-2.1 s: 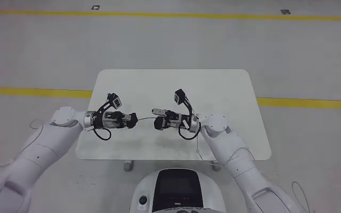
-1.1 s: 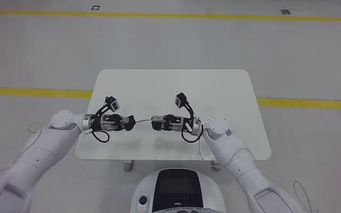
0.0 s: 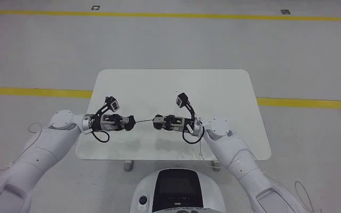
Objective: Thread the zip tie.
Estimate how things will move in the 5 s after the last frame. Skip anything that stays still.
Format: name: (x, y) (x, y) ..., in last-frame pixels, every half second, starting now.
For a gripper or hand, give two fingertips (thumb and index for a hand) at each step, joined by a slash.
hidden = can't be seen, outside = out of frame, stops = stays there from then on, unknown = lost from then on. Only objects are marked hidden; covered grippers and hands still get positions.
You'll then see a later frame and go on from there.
black zip tie: (143, 121) (143, 121) (144, 121) (144, 121) (144, 120) (142, 120) (141, 120) (140, 122) (139, 123) (139, 125) (138, 127)
robot's left gripper: (135, 122)/(135, 122) (135, 122)/(135, 122) (135, 122)/(135, 122) (136, 127)/(132, 116) (136, 131)/(129, 112) (140, 133)/(133, 115) (145, 136)/(137, 118) (146, 136)/(139, 120) (145, 131)/(142, 122) (144, 129)/(141, 121) (144, 128)/(141, 120)
robot's right gripper: (153, 120)/(153, 120) (154, 119)/(154, 120) (154, 119)/(154, 119) (155, 117)/(155, 117) (154, 117)/(154, 117) (152, 117)/(152, 118) (150, 117)/(150, 118) (148, 119)/(148, 119) (149, 122)/(149, 122) (148, 124)/(148, 124) (147, 125)/(147, 125)

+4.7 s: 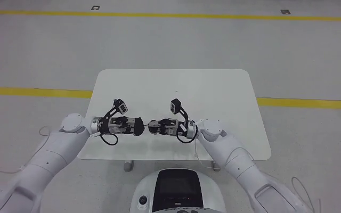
black zip tie: (139, 126) (138, 127) (136, 126) (136, 127) (136, 126) (136, 126) (136, 126) (135, 126) (135, 125) (131, 116) (130, 117)
robot's left gripper: (144, 128)/(141, 120) (144, 128)/(142, 120) (145, 127)/(143, 122) (145, 126)/(144, 123) (145, 125)/(144, 123) (145, 125)/(145, 124) (145, 125)/(145, 124) (145, 125)/(145, 125) (145, 124)/(145, 124) (141, 114)/(141, 114) (140, 117)/(140, 117)
robot's right gripper: (148, 125)/(148, 125) (147, 125)/(147, 126) (146, 125)/(146, 126) (145, 126)/(145, 126) (147, 123)/(147, 124) (146, 124)/(146, 124) (145, 125)/(145, 126) (145, 126)/(145, 126) (153, 113)/(151, 128) (155, 111)/(152, 130) (155, 111)/(152, 130)

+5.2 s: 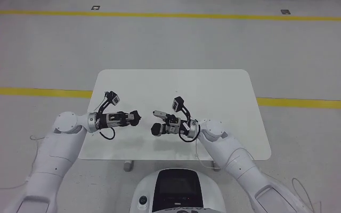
robot's right gripper: (155, 111)/(152, 130) (155, 111)/(152, 130) (155, 111)/(152, 130) (156, 110)/(153, 129) (159, 112)/(169, 126) (158, 110)/(172, 122) (154, 111)/(177, 116) (155, 120)/(180, 117) (157, 124)/(181, 117) (157, 126)/(181, 118) (160, 124)/(177, 119)

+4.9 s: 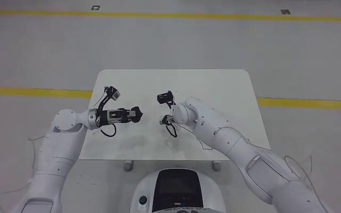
robot's right gripper: (158, 124)/(178, 117) (168, 123)/(169, 123) (168, 130)/(168, 129) (166, 128)/(170, 126) (168, 128)/(172, 126) (168, 127)/(172, 126) (170, 127)/(171, 127) (169, 126)/(169, 126) (167, 126)/(167, 126) (167, 123)/(167, 123) (164, 119)/(165, 119)

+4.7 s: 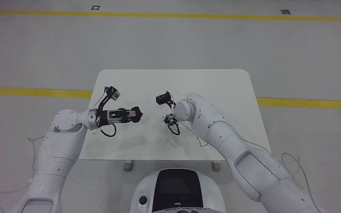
black zip tie: (166, 120) (163, 115) (160, 109) (159, 103) (159, 97) (154, 100) (152, 102) (149, 104) (146, 105) stops
robot's right gripper: (166, 122)/(167, 122) (164, 118)/(164, 118) (159, 105)/(159, 104) (157, 102)/(158, 102) (159, 94)/(160, 94) (154, 98)/(154, 98) (152, 101)/(152, 101) (149, 103)/(149, 103) (146, 104)/(146, 104) stops

